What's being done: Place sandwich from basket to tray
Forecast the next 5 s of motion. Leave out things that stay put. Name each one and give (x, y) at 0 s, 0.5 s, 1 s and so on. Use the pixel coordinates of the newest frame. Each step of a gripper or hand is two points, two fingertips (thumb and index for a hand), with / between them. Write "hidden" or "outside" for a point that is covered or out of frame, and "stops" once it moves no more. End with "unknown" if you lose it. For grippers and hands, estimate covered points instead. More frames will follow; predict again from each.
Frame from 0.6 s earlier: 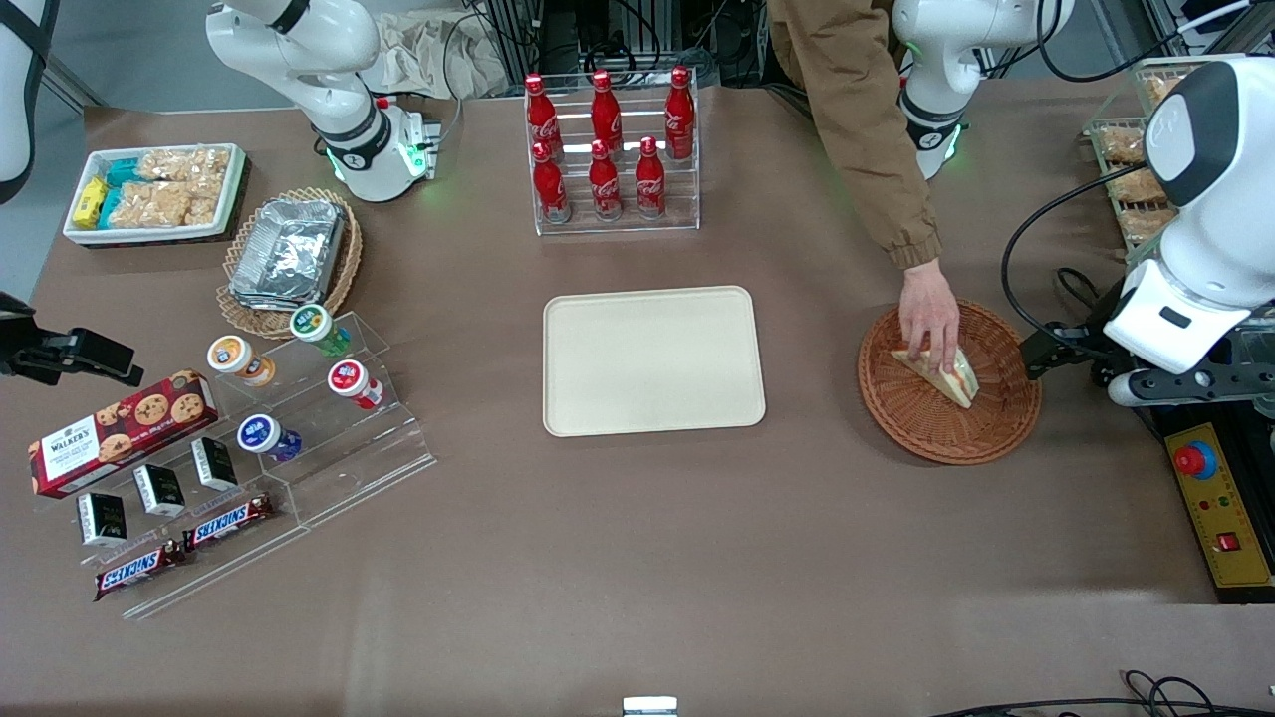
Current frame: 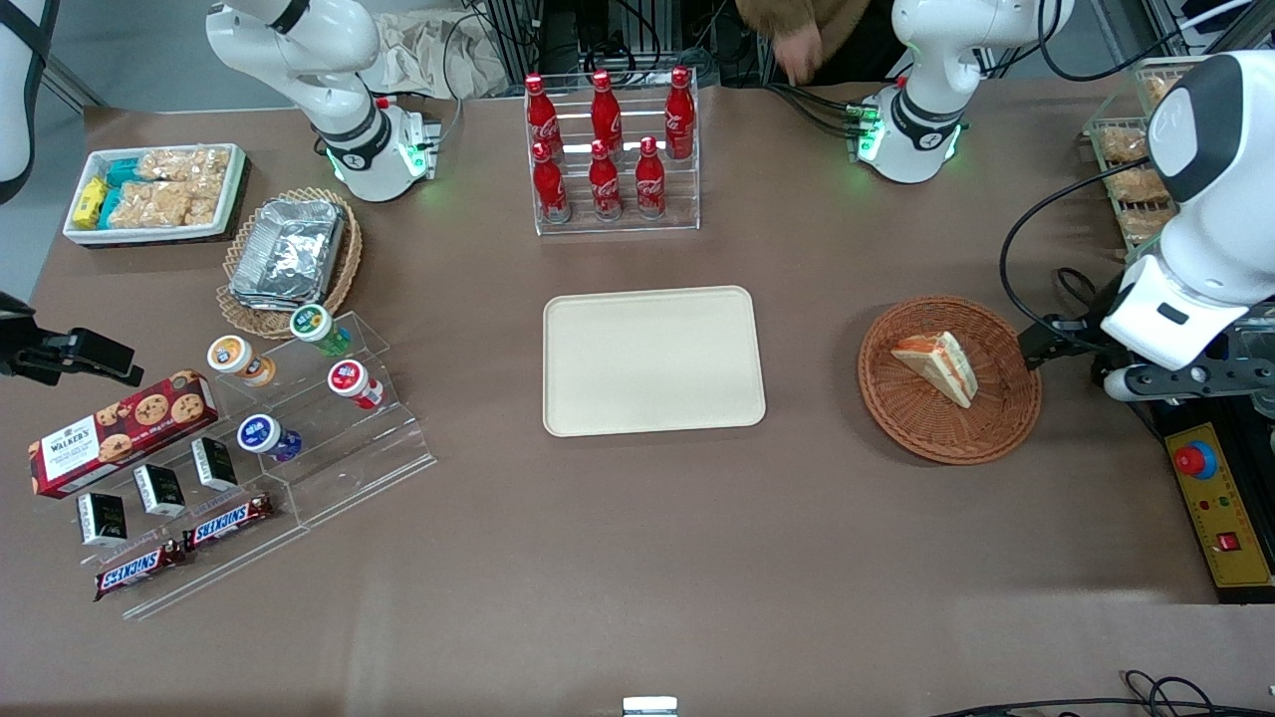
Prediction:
wrapped triangular sandwich: (938, 368) (938, 368) (938, 368) (938, 368) (938, 368) (956, 363) (986, 353) (948, 353) (802, 371) hidden (733, 380)
human hand: (813, 70)/(801, 84) (833, 70)/(824, 82) (854, 70)/(847, 80) outside outside outside outside outside (713, 36)/(701, 50) (653, 38)/(643, 52) (679, 41)/(667, 55)
gripper: (1029, 365)/(1106, 359) (997, 358)/(1064, 345) (954, 370)/(1003, 342) (925, 381)/(966, 349) (919, 374)/(958, 343) (937, 369)/(953, 356) (978, 342)/(993, 333) (939, 338)/(954, 333) (791, 353)/(804, 351) (724, 360)/(736, 359) (727, 363)/(737, 362)

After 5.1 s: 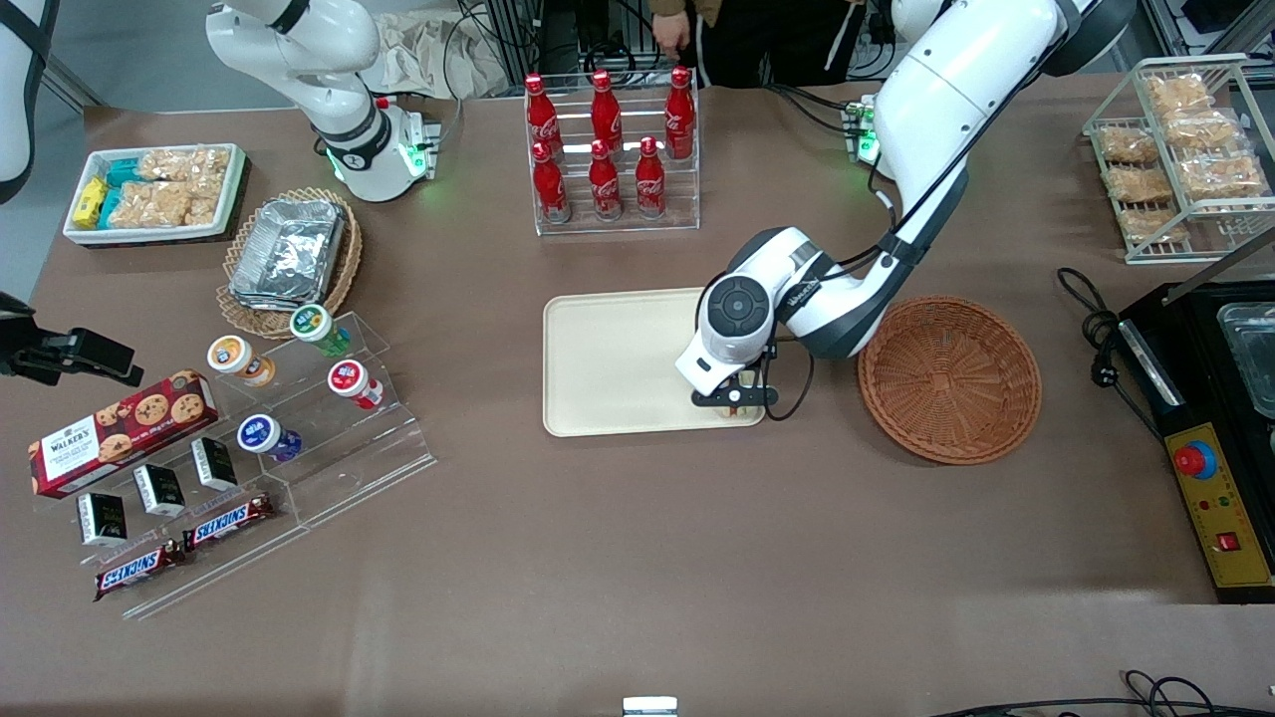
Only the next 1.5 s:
human hand: (685, 42)/(673, 56) (719, 41)/(707, 53) (752, 41)/(742, 51) (786, 40)/(776, 48)
gripper: (727, 363)/(737, 362) (735, 375)/(778, 371) (835, 398)/(902, 391) (973, 399)/(1047, 393)

